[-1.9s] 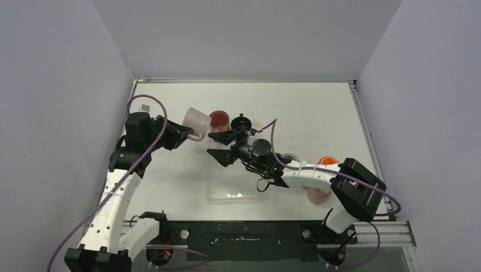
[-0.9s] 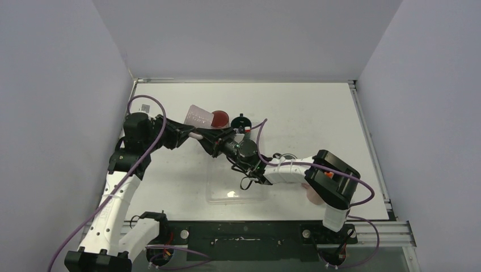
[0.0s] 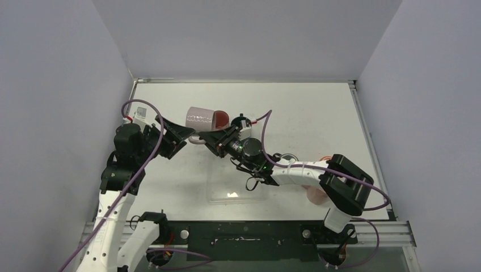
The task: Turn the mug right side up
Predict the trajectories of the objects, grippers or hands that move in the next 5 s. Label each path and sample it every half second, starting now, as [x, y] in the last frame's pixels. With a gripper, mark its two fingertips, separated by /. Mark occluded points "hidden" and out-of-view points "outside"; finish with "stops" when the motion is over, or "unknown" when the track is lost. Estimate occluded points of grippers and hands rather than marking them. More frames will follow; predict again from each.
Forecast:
lilac mug: [200, 122] [230, 118] [245, 142] [251, 154] stops
robot's left gripper: [187, 141]/[194, 130] [173, 150]/[188, 137] [172, 150]/[187, 136] [171, 153]/[187, 140] [170, 155]/[186, 140] [168, 157]/[184, 143] [173, 152]/[188, 141] [231, 136]/[247, 140] [273, 138]/[279, 155] [284, 145]/[282, 160] [280, 155]/[275, 170]
robot's right gripper: [200, 134]/[200, 136] [229, 130]/[230, 131] [248, 156]/[250, 156] [255, 164]/[258, 164] [253, 168]/[256, 167] [248, 159]/[266, 155] [276, 140]/[298, 144] [289, 151]/[306, 157] [303, 144]/[318, 153] [307, 147]/[320, 156] [307, 149]/[319, 159]

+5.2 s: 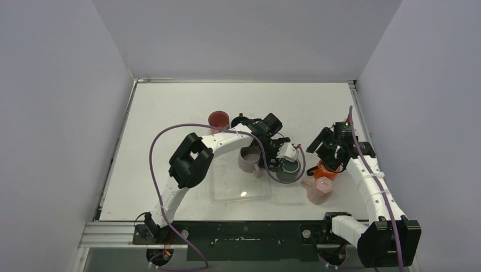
gray-green mug: [287, 170] [288, 173] [288, 174] [289, 174] [290, 173] [289, 167] [289, 146] [278, 114] [266, 89] [258, 78] [254, 77]
robot's left gripper: [280, 157]/[275, 171] [279, 163]/[275, 173] [278, 166]/[276, 171] [279, 164]/[277, 169] [279, 166]/[278, 167] [279, 162]/[279, 163] [276, 146]/[276, 147] [268, 122]/[269, 123] [255, 99]/[256, 100] [248, 91]/[250, 91] [247, 96]/[248, 96]
robot's right gripper: [308, 151]/[320, 161] [309, 151]/[320, 161] [309, 152]/[320, 163] [309, 153]/[320, 163] [309, 152]/[320, 162] [307, 147]/[318, 157] [311, 124]/[323, 136] [304, 103]/[316, 115] [274, 111]/[281, 114] [258, 110]/[262, 107] [250, 105]/[251, 101]

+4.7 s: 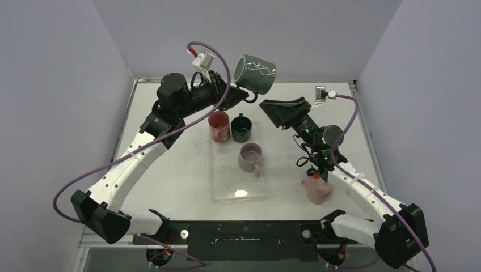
gray-green mug: [255, 75] [254, 78] [252, 74] [250, 75] [247, 81] [241, 90] [225, 117] [216, 144] [217, 150] [221, 152] [223, 152]
robot's left gripper: [247, 92]/[248, 92] [247, 97]/[248, 98] [246, 93]/[247, 94] [243, 91]/[246, 95] [237, 96]/[241, 103] [232, 102]/[236, 111] [195, 116]/[207, 124] [174, 116]/[191, 119] [166, 119]/[187, 118] [166, 123]/[186, 119] [169, 122]/[191, 117]
robot's right gripper: [261, 104]/[263, 101] [249, 102]/[249, 99] [247, 97]/[247, 96] [248, 97]/[248, 95] [245, 105]/[245, 103] [242, 109]/[242, 107] [229, 137]/[231, 136] [225, 162]/[227, 160] [222, 161]/[224, 160] [230, 162]/[232, 161] [220, 160]/[232, 155]

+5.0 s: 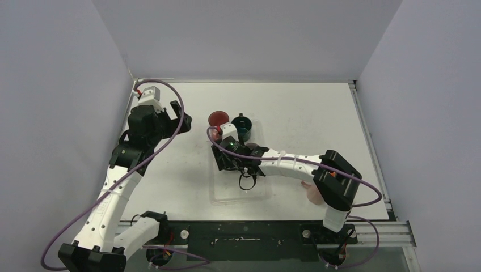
light pink mug: [318, 190] [318, 190] [318, 190] [318, 190] [318, 190] [318, 190] [320, 191] [312, 178] [300, 160] [285, 128] [256, 99]
robot's left gripper: [169, 123]/[190, 118] [174, 124]/[194, 121] [234, 135]/[249, 147] [297, 159]/[302, 180] [312, 175]/[312, 195] [314, 182]/[312, 193] [311, 186]/[310, 193] [303, 184]/[303, 186] [291, 165]/[291, 166] [276, 137]/[278, 138] [250, 109]/[252, 110]
robot's right gripper: [219, 160]/[232, 154] [246, 126]/[265, 126] [304, 136]/[321, 146] [336, 144]/[351, 159] [336, 151]/[350, 167] [336, 152]/[350, 167] [336, 152]/[350, 167] [335, 151]/[349, 167] [318, 136]/[335, 149] [313, 115]/[331, 125] [289, 111]/[300, 116]

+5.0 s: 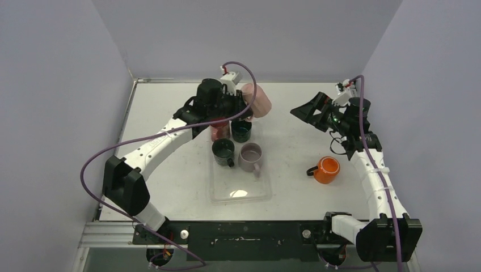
light pink mug: [256, 101] [257, 76] [252, 66] [252, 65] [251, 65] [247, 74] [243, 94] [235, 128] [226, 165] [222, 175] [225, 173]
robot's left gripper: [251, 112]/[253, 112] [255, 89]/[256, 89] [253, 82]/[254, 82] [254, 81]/[254, 81] [253, 81]/[253, 81] [248, 90]/[250, 92] [225, 98]/[230, 102] [203, 97]/[214, 100] [190, 101]/[205, 102] [183, 105]/[200, 104] [180, 107]/[201, 106]
robot's right gripper: [291, 111]/[303, 117] [257, 113]/[259, 113] [259, 98]/[257, 98] [255, 89]/[254, 89] [250, 89]/[250, 89] [249, 98]/[249, 97] [246, 113]/[247, 112] [237, 143]/[238, 142] [229, 174]/[230, 173] [227, 182]/[229, 181] [221, 182]/[234, 169]

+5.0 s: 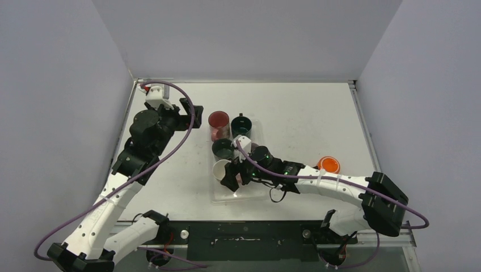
orange mug: [326, 170] [326, 170] [326, 170] [326, 170] [314, 163] [310, 161] [310, 161] [310, 160] [310, 157] [299, 146] [297, 132]
robot's left gripper: [180, 107]/[201, 106] [182, 108]/[205, 110] [200, 114]/[220, 119] [257, 136]/[272, 149] [288, 146]/[300, 161] [295, 155]/[305, 168] [300, 158]/[305, 165] [302, 160]/[305, 164] [303, 161]/[304, 162] [294, 151]/[295, 152] [288, 135]/[290, 135]
robot's right gripper: [221, 182]/[234, 169] [247, 136]/[267, 133] [314, 141]/[333, 155] [330, 159]/[346, 175] [315, 155]/[325, 164] [310, 154]/[320, 163] [311, 155]/[319, 163] [313, 156]/[319, 162] [316, 153]/[320, 158] [312, 133]/[322, 146] [303, 134]/[308, 149]

